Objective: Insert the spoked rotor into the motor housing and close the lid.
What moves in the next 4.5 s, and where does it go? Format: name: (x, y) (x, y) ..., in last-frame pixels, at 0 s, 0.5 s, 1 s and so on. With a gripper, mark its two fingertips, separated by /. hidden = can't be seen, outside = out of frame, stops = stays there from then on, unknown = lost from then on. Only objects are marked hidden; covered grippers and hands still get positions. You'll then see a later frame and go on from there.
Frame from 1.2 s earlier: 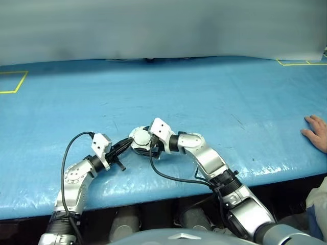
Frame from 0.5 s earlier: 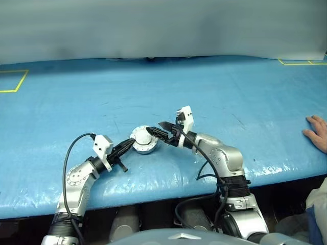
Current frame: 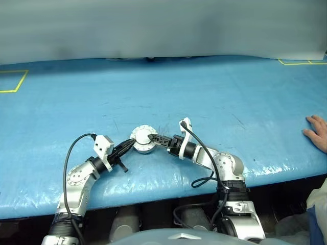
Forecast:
round silver motor housing with lid: (144, 139) (143, 139) (142, 138) (146, 130) (144, 116) (135, 119) (133, 122) (130, 123) (106, 112) (109, 110)
left gripper: (136, 139)/(134, 142) (135, 141)/(133, 144) (131, 133)/(130, 137) (124, 132)/(123, 136) (128, 128)/(127, 133) (131, 122)/(130, 128) (132, 120)/(130, 127) (127, 117)/(127, 124) (101, 105)/(103, 111) (99, 102)/(100, 107)
right gripper: (148, 135)/(152, 140) (154, 134)/(155, 138) (152, 134)/(154, 138) (158, 125)/(158, 130) (158, 113)/(159, 118) (150, 115)/(151, 120) (147, 117)/(149, 121) (143, 119)/(145, 124) (153, 113)/(155, 116) (155, 116)/(156, 119)

